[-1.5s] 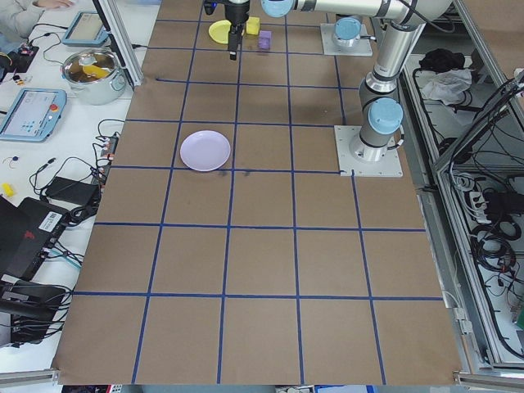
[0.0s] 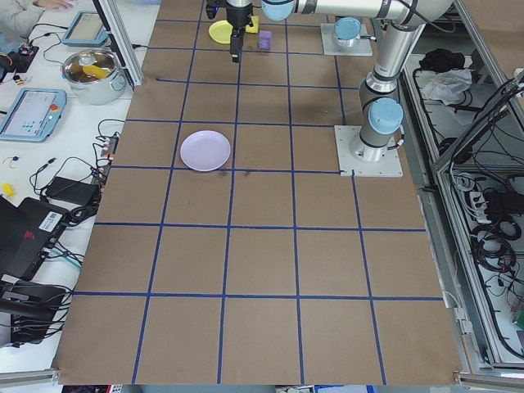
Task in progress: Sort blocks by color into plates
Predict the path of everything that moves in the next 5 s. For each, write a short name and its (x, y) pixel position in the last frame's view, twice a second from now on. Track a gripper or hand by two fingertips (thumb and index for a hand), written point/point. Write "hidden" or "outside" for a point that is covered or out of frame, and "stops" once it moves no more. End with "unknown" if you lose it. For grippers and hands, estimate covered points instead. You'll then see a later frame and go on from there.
yellow block: (252, 25) (239, 24) (226, 24) (220, 25) (220, 27) stops
purple block: (264, 39) (264, 39) (264, 39) (264, 39) (264, 39) (264, 39) (264, 39) (264, 39) (261, 38) (256, 36) (252, 35)
robot's right gripper: (253, 24)/(253, 24) (236, 13)/(236, 13) (223, 15)/(223, 15) (222, 26)/(224, 16) (223, 23)/(225, 12) (236, 20)/(237, 10) (255, 32)/(256, 22) (265, 38)/(266, 28) (271, 38)/(271, 38) (266, 37)/(266, 37) (256, 33)/(256, 33)

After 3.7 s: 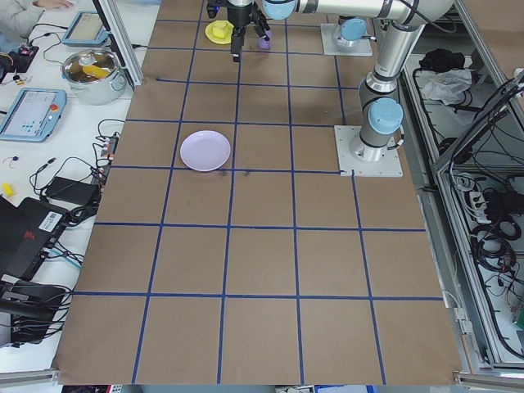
purple block: (264, 39) (259, 37) (254, 35) (252, 44) (254, 65) (256, 85) (257, 90) (259, 95) stops
robot's left gripper: (237, 61)/(241, 46) (237, 62)/(241, 46) (237, 62)/(241, 47) (237, 62)/(241, 47) (237, 63)/(242, 48) (237, 64)/(242, 49) (237, 64)/(241, 49) (237, 63)/(241, 48) (242, 60)/(248, 45) (250, 58)/(260, 45) (250, 73)/(263, 62)
robot's right gripper: (269, 40)/(270, 33) (270, 39)/(270, 39) (261, 32)/(261, 32) (255, 39)/(255, 39) (257, 63)/(257, 62) (260, 86)/(264, 81) (259, 91)/(267, 81) (253, 79)/(261, 70) (248, 45)/(252, 35) (246, 16)/(245, 4) (245, 6)/outside

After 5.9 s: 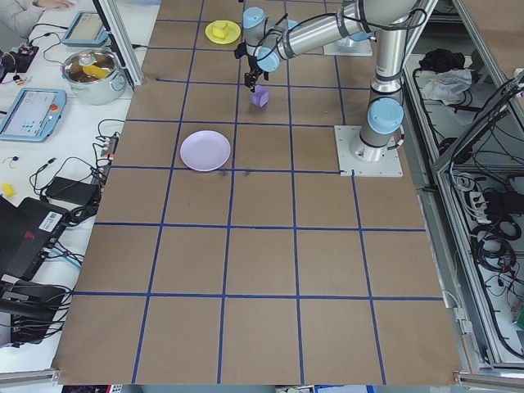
purple block: (259, 96) (259, 95) (259, 95) (255, 95) (238, 95) (224, 101) (217, 117) (210, 133) (208, 146) (212, 151) (212, 151)
robot's left gripper: (253, 92)/(266, 81) (255, 97)/(267, 86) (261, 95)/(262, 94) (260, 93)/(260, 93) (244, 88)/(244, 88) (222, 103)/(222, 103) (207, 122)/(207, 122) (205, 138)/(206, 135) (203, 149)/(208, 132) (204, 140)/(209, 122) (213, 103)/(219, 86)

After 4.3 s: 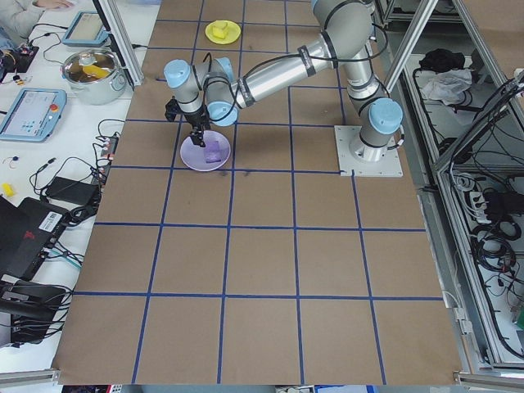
hand on the right: (62, 7)/(73, 4) (62, 7)/(73, 4) (62, 7)/(73, 4) (62, 7)/(73, 4) (62, 7)/(73, 4) (62, 7)/(73, 4) (62, 7)/(73, 4) (57, 6)/(66, 3) (48, 6)/(55, 2) stops
robot's left gripper: (203, 146)/(208, 128) (208, 121)/(214, 103) (229, 63)/(234, 47) (238, 43)/(244, 28) (234, 54)/(240, 40) (234, 58)/(240, 45) stops
robot's right gripper: outside outside outside outside outside (227, 4)/outside (226, 1)/outside outside outside outside outside

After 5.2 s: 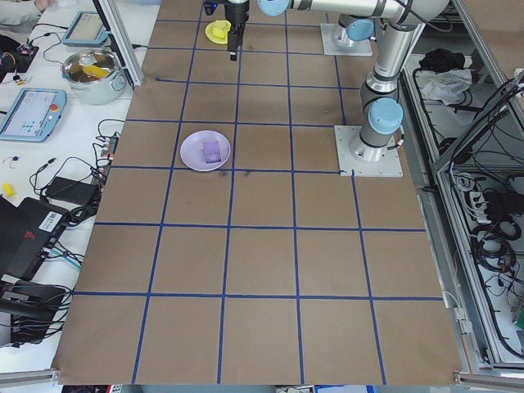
hand on the right: (47, 6)/(54, 2) (47, 6)/(54, 2) (53, 9)/(58, 4) (58, 9)/(64, 5) (62, 9)/(70, 6) (65, 8)/(74, 6) (64, 8)/(74, 6) (64, 8)/(74, 6) (57, 14)/(66, 11) (35, 31)/(41, 26) (25, 37)/(30, 32)

